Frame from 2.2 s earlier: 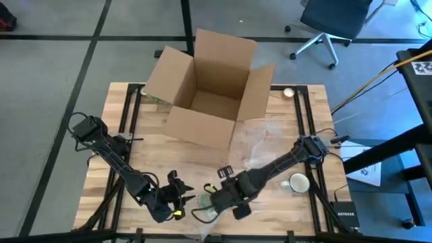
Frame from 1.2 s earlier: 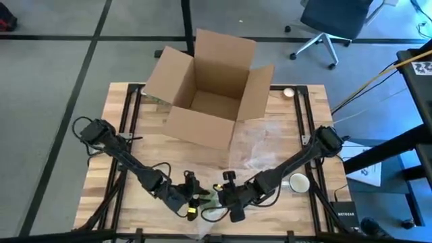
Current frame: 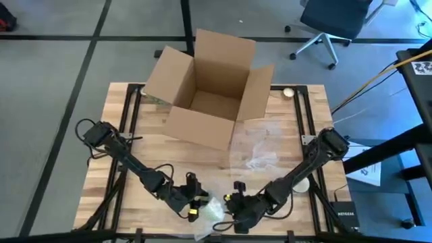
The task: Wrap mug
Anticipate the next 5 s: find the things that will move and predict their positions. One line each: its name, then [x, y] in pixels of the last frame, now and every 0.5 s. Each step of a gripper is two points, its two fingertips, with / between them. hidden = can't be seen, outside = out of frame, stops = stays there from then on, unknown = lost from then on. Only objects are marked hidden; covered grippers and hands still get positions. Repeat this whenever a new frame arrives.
light green mug: [210, 205] [207, 205] [205, 203] [205, 201] [202, 202] [199, 202] stops
clear bubble wrap sheet: [194, 205] [190, 206] [187, 206] [186, 206] [185, 207] [184, 207] [184, 208] [184, 209] [184, 210] [183, 211] [180, 212]
left gripper: [209, 202]/[209, 196] [212, 205]/[211, 198] [212, 204]/[210, 196] [210, 203]/[208, 196] [207, 204]/[205, 196] [203, 201]/[201, 194] [202, 197]/[200, 189] [206, 201]/[205, 194] [204, 202]/[203, 196] [202, 203]/[200, 198] [200, 204]/[199, 199]
right gripper: [225, 213]/[225, 202] [219, 208]/[219, 202] [222, 200]/[221, 194] [214, 192]/[213, 185] [208, 194]/[206, 187] [203, 199]/[201, 190] [201, 200]/[199, 191] [202, 200]/[200, 191] [207, 201]/[204, 192] [218, 208]/[216, 204] [213, 199]/[212, 194]

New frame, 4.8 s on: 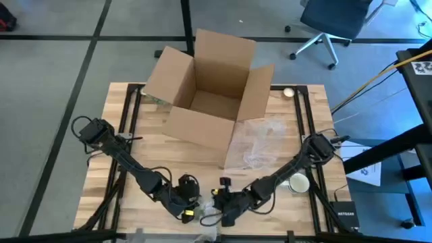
light green mug: [198, 205] [197, 203] [196, 204] [193, 204] [190, 203] [189, 204] [189, 204] [190, 205] [193, 206] stops
left gripper: [200, 205]/[200, 200] [199, 202]/[198, 198] [199, 202]/[198, 198] [195, 204]/[195, 197] [192, 205]/[191, 197] [193, 206]/[192, 196] [195, 207]/[195, 195] [197, 208]/[197, 196] [199, 211]/[199, 199] [201, 213]/[201, 203] [198, 208]/[198, 199]
right gripper: [214, 205]/[213, 200] [211, 190]/[210, 184] [202, 209]/[203, 200] [196, 209]/[196, 200] [190, 209]/[190, 200] [189, 208]/[188, 200] [189, 208]/[188, 199] [190, 208]/[190, 199] [198, 209]/[198, 201] [205, 211]/[205, 203] [199, 198]/[199, 190]

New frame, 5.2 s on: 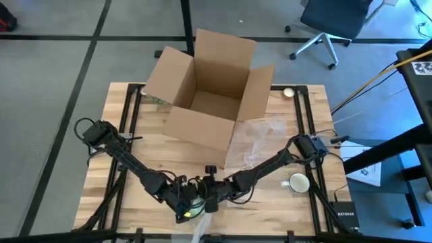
light green mug: [195, 205] [199, 202] [197, 199] [195, 196] [194, 194] [194, 193] [193, 192] [191, 191] [188, 192] stops
clear bubble wrap sheet: [188, 216] [190, 216] [187, 215] [183, 214] [182, 214] [182, 213] [181, 213] stops
left gripper: [196, 205]/[196, 198] [198, 204]/[198, 198] [197, 202]/[196, 196] [195, 201]/[194, 194] [196, 199]/[194, 193] [196, 196]/[195, 190] [196, 192]/[195, 187] [192, 190]/[191, 184] [185, 190]/[184, 184] [188, 194]/[186, 188] [189, 192]/[188, 188]
right gripper: [196, 193]/[196, 185] [213, 204]/[212, 197] [206, 196]/[205, 189] [198, 189]/[199, 181] [203, 187]/[203, 179] [208, 188]/[208, 179] [214, 192]/[213, 183] [221, 200]/[220, 192] [217, 213]/[215, 204] [203, 230]/[199, 219] [198, 223]/[196, 215]

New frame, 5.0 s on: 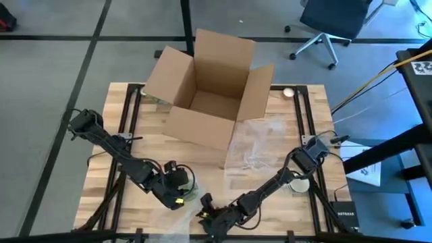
right gripper: [198, 223]/[196, 215] [200, 220]/[198, 215] [201, 221]/[198, 215] [201, 220]/[199, 216] [207, 216]/[205, 212] [218, 217]/[216, 213] [213, 216]/[211, 208] [209, 226]/[207, 212] [207, 224]/[206, 213] [206, 220]/[204, 211] [206, 214]/[205, 209]

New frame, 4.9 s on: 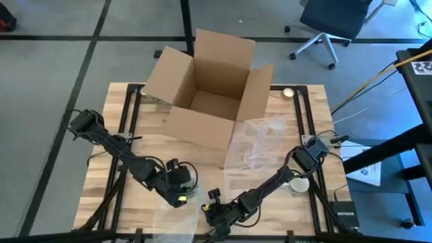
light green mug: [186, 188] [186, 188] [187, 187] [189, 186] [190, 186] [191, 185] [191, 181] [191, 177] stops
left gripper: [191, 190]/[190, 186] [191, 190]/[190, 186] [188, 190]/[186, 185] [185, 190]/[183, 184] [190, 190]/[189, 184] [196, 190]/[195, 183] [196, 186]/[195, 179] [193, 183]/[192, 177] stops
right gripper: [205, 216]/[203, 210] [214, 212]/[212, 208] [220, 212]/[219, 208] [219, 207]/[218, 202] [214, 200]/[213, 194] [210, 192]/[209, 187] [200, 184]/[200, 177] [201, 177]/[200, 170] [208, 200]/[207, 194] [191, 196]/[191, 188] [190, 207]/[192, 193]

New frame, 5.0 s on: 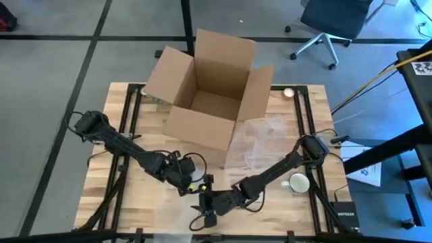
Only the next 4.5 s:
right gripper: [190, 207]/[192, 193] [205, 216]/[205, 203] [196, 209]/[196, 198] [188, 203]/[188, 194] [183, 199]/[183, 191] [191, 205]/[191, 198] [199, 211]/[198, 206] [193, 205]/[192, 199] [191, 205]/[190, 200] [201, 220]/[199, 215]

